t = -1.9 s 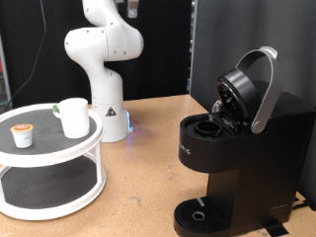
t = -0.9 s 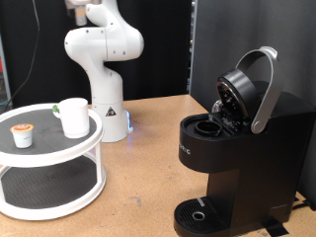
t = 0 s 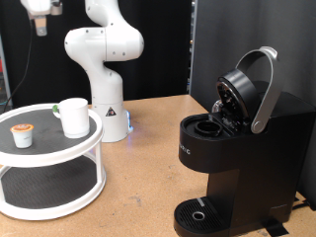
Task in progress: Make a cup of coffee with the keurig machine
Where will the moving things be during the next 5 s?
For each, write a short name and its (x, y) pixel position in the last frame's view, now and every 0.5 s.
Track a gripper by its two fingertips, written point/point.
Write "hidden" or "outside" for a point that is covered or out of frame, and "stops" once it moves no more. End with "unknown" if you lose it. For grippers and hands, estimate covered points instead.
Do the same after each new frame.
white robot gripper: (42, 35)/(39, 27) (27, 43)/(27, 35) (23, 55)/(24, 46) (23, 72)/(23, 61) (24, 89)/(22, 77) (24, 103)/(21, 90) (25, 115)/(22, 101) (26, 128)/(23, 113) (26, 136)/(23, 120) (23, 138)/(23, 123) (22, 138)/(22, 128)

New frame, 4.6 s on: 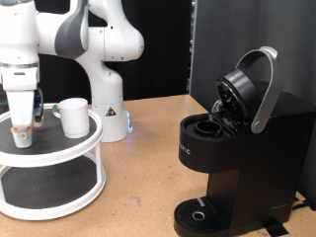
white coffee pod with orange top: (22, 135) (21, 135) (22, 121) (20, 108) (49, 99) (68, 96) (92, 95) (117, 94) (148, 84) (164, 80) (170, 81)
white robot gripper: (22, 139)/(23, 124) (22, 138)/(22, 129) (22, 123)/(21, 115) (21, 109)/(20, 102) (49, 100)/(48, 93) (67, 97)/(66, 90) (91, 95)/(89, 88) (117, 94)/(113, 87) (151, 83)/(142, 76) (169, 79)/(157, 72) (176, 80)/(163, 72)

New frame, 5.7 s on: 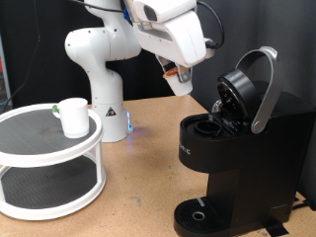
white coffee pod with orange top: (178, 81) (188, 88) (199, 96) (204, 103) (205, 109) (204, 111) (204, 120) (206, 126) (207, 129) stops
white robot gripper: (186, 81)/(171, 72) (196, 88)/(180, 79) (208, 96)/(192, 87) (214, 104)/(197, 95) (214, 110)/(197, 101) (213, 112)/(197, 103) (211, 122)/(197, 112) (214, 132)/(194, 116) (217, 136)/(193, 117) (213, 120)/(189, 103) (204, 93)/(183, 80)

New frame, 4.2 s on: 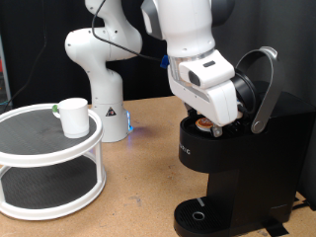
white robot gripper: (218, 136)/(193, 117) (209, 109)/(187, 93) (201, 82)/(181, 70) (193, 55)/(175, 47) (196, 36)/(177, 30) (216, 39)/(194, 31) (249, 40)/(224, 33) (267, 41)/(248, 36) (270, 41)/(265, 40) (271, 44)/(267, 43) (273, 47)/(268, 46)

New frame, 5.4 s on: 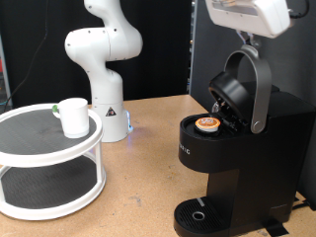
black Keurig lid with silver handle: (241, 90) (231, 96) (227, 103) (222, 114) (222, 118) stops
white robot gripper: (256, 47)/(252, 45) (227, 57)/(223, 55) (210, 71)/(206, 69) (192, 100)/(189, 97) (185, 117)/(182, 115) (182, 124)/(179, 122) (183, 124)/(180, 121) (187, 107)/(184, 105) (183, 97)/(180, 95) (167, 86)/(164, 85) (158, 81)/(155, 79)

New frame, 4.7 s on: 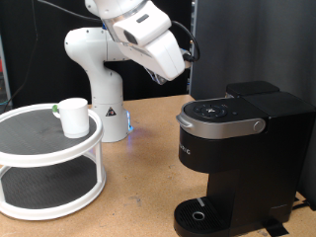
white robot gripper: (163, 83)/(160, 82) (155, 79)/(152, 78) (147, 75)/(144, 74) (140, 72)/(139, 71) (130, 55)/(129, 53) (118, 44)/(118, 42) (108, 44)/(109, 42) (100, 43)/(102, 41) (92, 42)/(94, 40) (82, 42)/(85, 39) (73, 42)/(77, 39)

